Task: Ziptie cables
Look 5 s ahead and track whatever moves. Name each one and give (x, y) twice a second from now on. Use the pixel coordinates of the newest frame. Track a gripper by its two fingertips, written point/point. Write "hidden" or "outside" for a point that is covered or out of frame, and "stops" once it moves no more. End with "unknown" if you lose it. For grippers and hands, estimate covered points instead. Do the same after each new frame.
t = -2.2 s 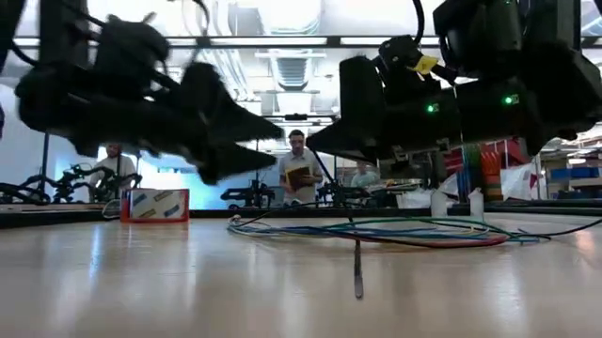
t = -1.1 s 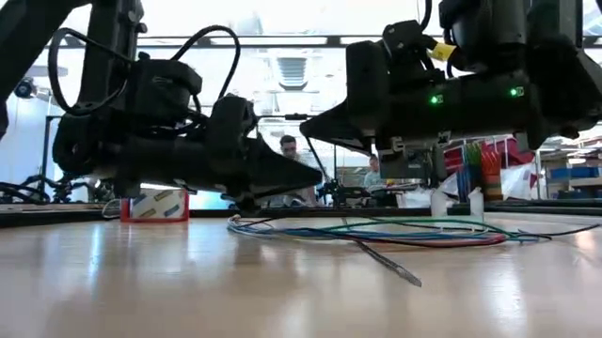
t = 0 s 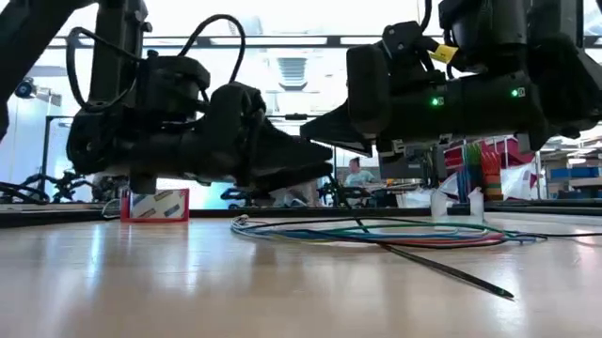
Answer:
black zip tie: (372, 238) (373, 238) (390, 246) (386, 244) (382, 242) (378, 239) (377, 239) (375, 238) (373, 237) (367, 241) (360, 245)
left gripper: (332, 152)/(332, 169) (337, 155)/(335, 162) (345, 178)/(343, 184) (374, 171)/(372, 177) (390, 159)/(386, 167) (390, 158)/(386, 166) (389, 159)/(385, 167) (388, 159)/(385, 167) (388, 159)/(384, 166) (395, 149)/(391, 157) (402, 140)/(398, 147)
right gripper: (300, 129)/(303, 136) (300, 129)/(303, 136) (313, 122)/(317, 138) (336, 133)/(361, 151) (360, 142)/(384, 157) (365, 143)/(380, 151) (362, 141)/(373, 142) (355, 136)/(370, 136) (349, 131)/(367, 131) (361, 123)/(378, 127) (372, 116)/(390, 123)

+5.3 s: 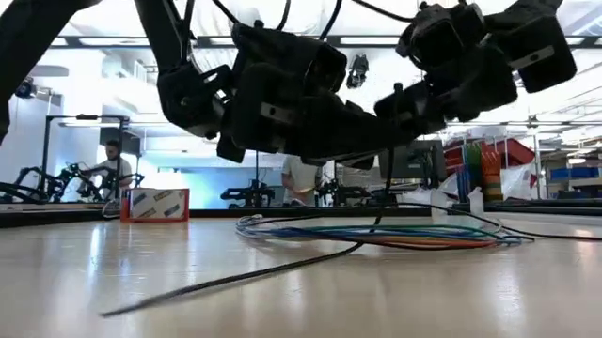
black zip tie: (356, 247) (340, 247) (331, 247) (327, 248) (326, 248) (326, 247) (328, 243) stops
left gripper: (406, 134)/(402, 142) (419, 127)/(412, 135) (422, 126)/(415, 135) (420, 132)/(415, 140) (419, 132)/(414, 141) (420, 129)/(415, 138) (424, 121)/(418, 131) (430, 112)/(424, 121) stops
right gripper: (379, 112)/(397, 120) (383, 98)/(401, 107) (372, 87)/(392, 98) (369, 84)/(388, 97) (373, 87)/(390, 100) (377, 88)/(392, 100) (381, 86)/(395, 97) (385, 79)/(400, 92) (386, 80)/(401, 94) stops

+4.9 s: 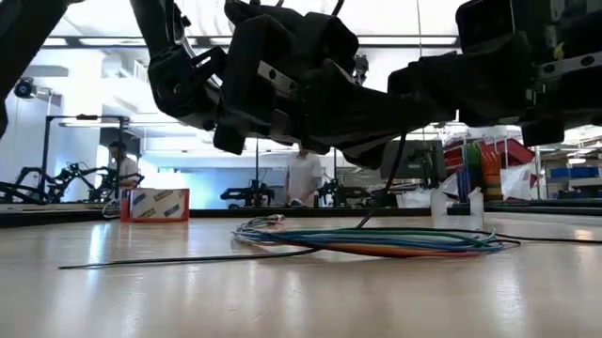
black zip tie: (332, 244) (332, 245) (332, 245) (332, 245) (332, 245) (331, 246) (326, 248) (326, 250) (326, 252) (319, 255) (315, 253)
left gripper: (432, 115)/(425, 125) (432, 117)/(425, 127) (432, 118)/(425, 127) (433, 118)/(426, 128) (433, 118)/(426, 128) (432, 121)/(424, 130) (423, 133)/(408, 139) (410, 144)/(393, 145) (411, 146)/(395, 147) (415, 142)/(401, 143) (417, 128)/(403, 132)
right gripper: (389, 82)/(404, 96) (388, 84)/(404, 97) (388, 84)/(404, 97) (388, 84)/(404, 98) (388, 85)/(403, 98) (387, 86)/(402, 98) (385, 92)/(397, 104) (382, 97)/(393, 110) (380, 102)/(391, 114) (378, 106)/(390, 116) (376, 91)/(387, 102)

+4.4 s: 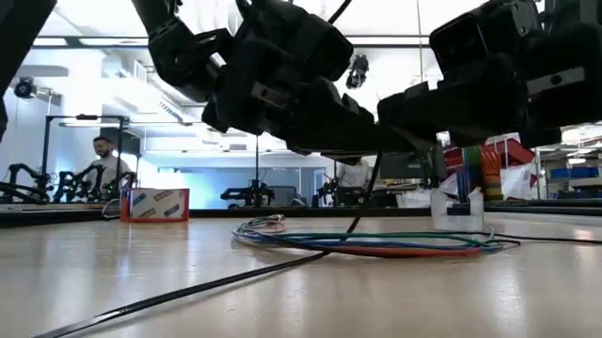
black zip tie: (320, 255) (314, 253) (318, 250) (324, 247) (324, 249) (325, 249) (329, 248) (333, 247) (331, 238) (323, 236) (320, 232)
left gripper: (415, 145)/(401, 146) (416, 131)/(403, 134) (420, 118)/(406, 123) (418, 110)/(404, 115) (417, 111)/(403, 116) (416, 114)/(401, 120) (413, 121)/(399, 126) (411, 128)/(396, 132) (406, 127)/(393, 131) (399, 115)/(388, 122) (391, 103)/(381, 111)
right gripper: (379, 109)/(390, 119) (375, 94)/(387, 105) (377, 79)/(390, 91) (378, 72)/(391, 85) (377, 74)/(390, 87) (378, 76)/(390, 88) (381, 80)/(392, 91) (384, 83)/(395, 94) (380, 86)/(392, 97) (371, 79)/(383, 92) (366, 62)/(379, 75)

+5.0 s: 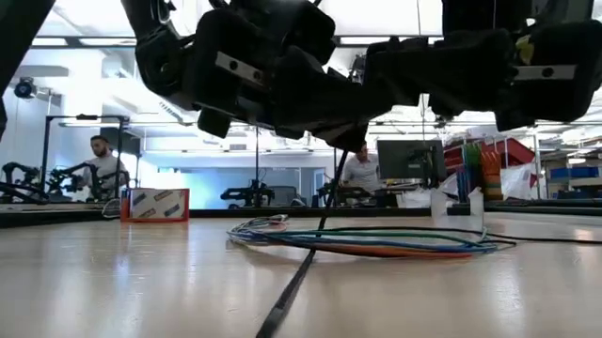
black zip tie: (320, 232) (312, 245) (314, 246) (306, 251) (302, 252) stops
left gripper: (391, 103)/(381, 111) (397, 71)/(386, 80) (404, 72)/(394, 83) (405, 108)/(396, 117) (413, 123)/(404, 132) (422, 148)/(414, 156) (419, 151)/(412, 159) (419, 152)/(412, 160) (420, 150)/(413, 158) stops
right gripper: (366, 62)/(379, 75) (375, 44)/(387, 56) (379, 49)/(389, 60) (373, 83)/(385, 89) (372, 99)/(388, 103) (381, 117)/(401, 118) (394, 126)/(405, 130) (392, 115)/(403, 126) (393, 117)/(403, 127) stops

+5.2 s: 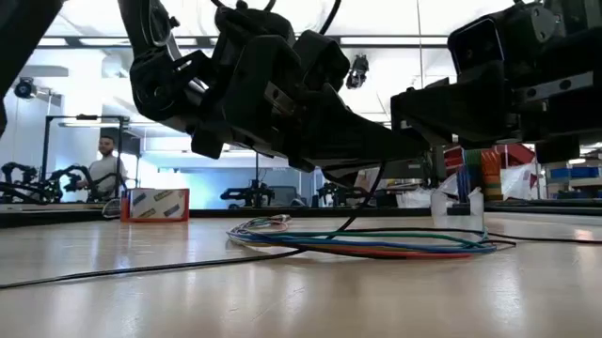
black zip tie: (300, 252) (299, 252) (301, 251) (284, 254) (276, 255) (255, 255) (235, 254) (235, 253) (234, 254) (236, 256) (240, 257)
left gripper: (423, 147)/(416, 155) (414, 161)/(393, 161) (333, 178)/(294, 175) (188, 237)/(203, 240) (120, 265)/(165, 258) (100, 272)/(151, 258) (91, 277)/(148, 253) (103, 284)/(169, 245) (144, 257)/(178, 240) (182, 249)/(202, 237) (218, 245)/(230, 235)
right gripper: (393, 119)/(404, 131) (394, 125)/(405, 135) (396, 133)/(406, 142) (373, 134)/(381, 142) (362, 147)/(369, 153) (348, 170)/(355, 176) (335, 191)/(341, 196) stops

